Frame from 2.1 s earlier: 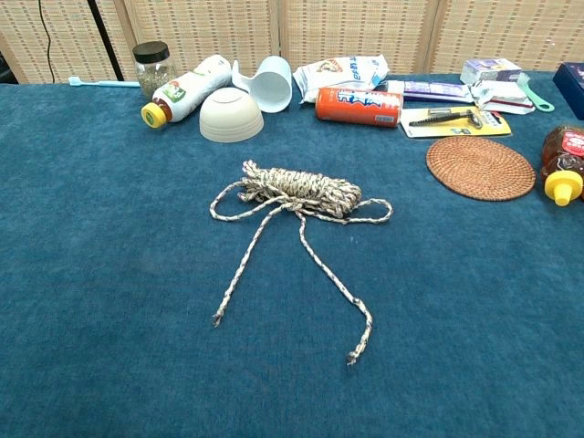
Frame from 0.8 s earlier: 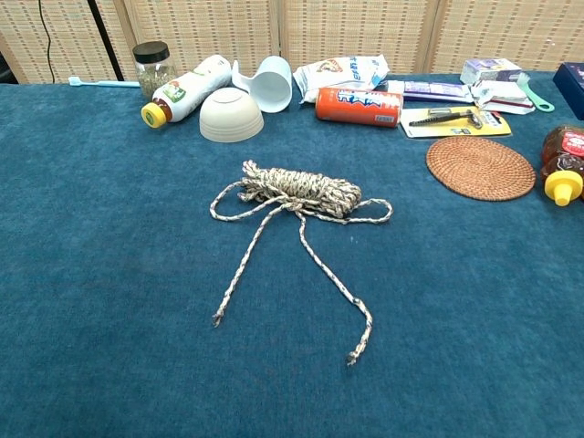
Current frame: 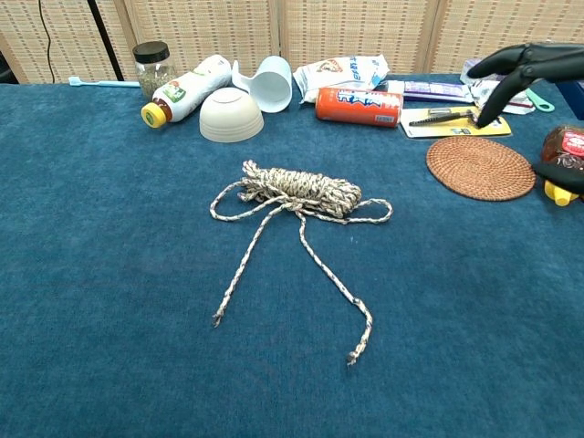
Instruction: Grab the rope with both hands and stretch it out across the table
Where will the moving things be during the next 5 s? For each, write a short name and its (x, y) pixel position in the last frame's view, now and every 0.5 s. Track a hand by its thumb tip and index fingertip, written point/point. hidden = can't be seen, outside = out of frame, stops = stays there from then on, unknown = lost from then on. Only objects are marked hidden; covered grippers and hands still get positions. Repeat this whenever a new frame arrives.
right robot hand: (535, 168)/(480, 125) (417, 220)/(367, 193) (394, 266)/(349, 250) (372, 277)/(340, 266) (364, 290)/(336, 278) (362, 313)/(330, 290) (366, 315)/(335, 292) (372, 308)/(343, 289) (362, 304)/(344, 293) (361, 308)/(347, 301) (360, 309)/(348, 306)

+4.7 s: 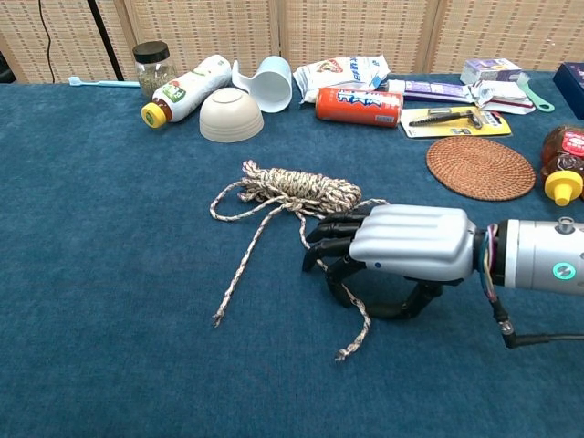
left robot hand: outside outside outside outside outside outside (57, 220)/(97, 198) (126, 246)/(162, 229) (178, 269)/(212, 256) (200, 284)/(230, 272) (217, 294)/(240, 284)
right robot hand: (361, 309)/(348, 305) (358, 309)/(349, 306) (355, 308)/(349, 307) (351, 304)/(345, 303) (355, 280)/(347, 281) (365, 255)/(357, 260) (378, 243)/(371, 250) (389, 234)/(385, 248) (403, 235)/(400, 252) (412, 238)/(408, 255) (418, 239)/(414, 256)

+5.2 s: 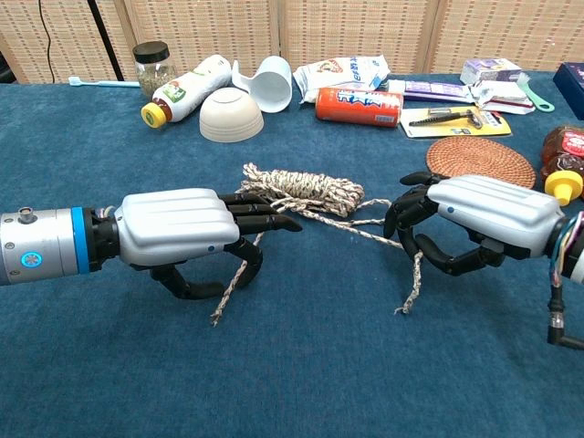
left robot hand: (223, 289)/(239, 286) (224, 288)/(242, 288) (224, 291)/(241, 289) (227, 293)/(242, 291) (224, 293)/(246, 289) (233, 294)/(246, 291) (236, 294)/(246, 292) (231, 281)/(239, 280) (208, 242)/(215, 241) (164, 191)/(171, 190) (117, 154)/(124, 152)
right robot hand: (419, 238)/(415, 256) (422, 239)/(418, 256) (423, 239)/(420, 256) (425, 239)/(421, 257) (425, 239)/(421, 257) (429, 239)/(424, 256) (432, 237)/(427, 256) (432, 231)/(428, 253) (434, 209)/(429, 237) (450, 178)/(444, 209) (485, 154)/(477, 184)

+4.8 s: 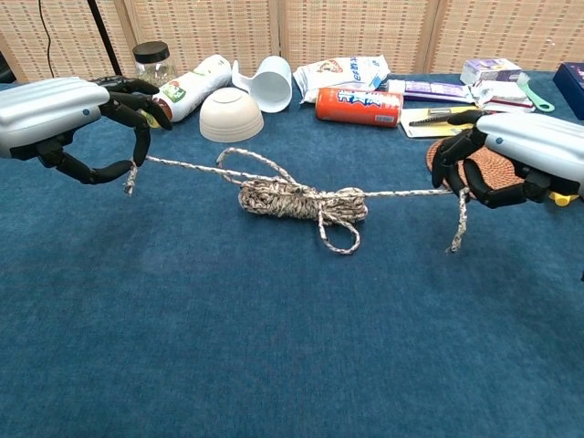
bundled braided rope: (305, 198) (305, 192) (306, 190) (301, 186) (292, 188) (285, 190) (287, 191) (287, 195) (290, 207) stops
left robot hand: (130, 165)/(138, 163) (97, 137)/(103, 134) (43, 115)/(51, 113) outside outside outside outside (96, 86)/(116, 68) (140, 151)/(194, 78) (118, 164)/(178, 65) outside
right robot hand: (469, 162)/(462, 193) (508, 141)/(501, 172) (545, 129)/(535, 159) (579, 124)/(566, 151) outside outside (561, 102)/(557, 127) (490, 103)/(471, 114) (437, 153)/(391, 85) (504, 150)/(462, 78) (578, 141)/(540, 83)

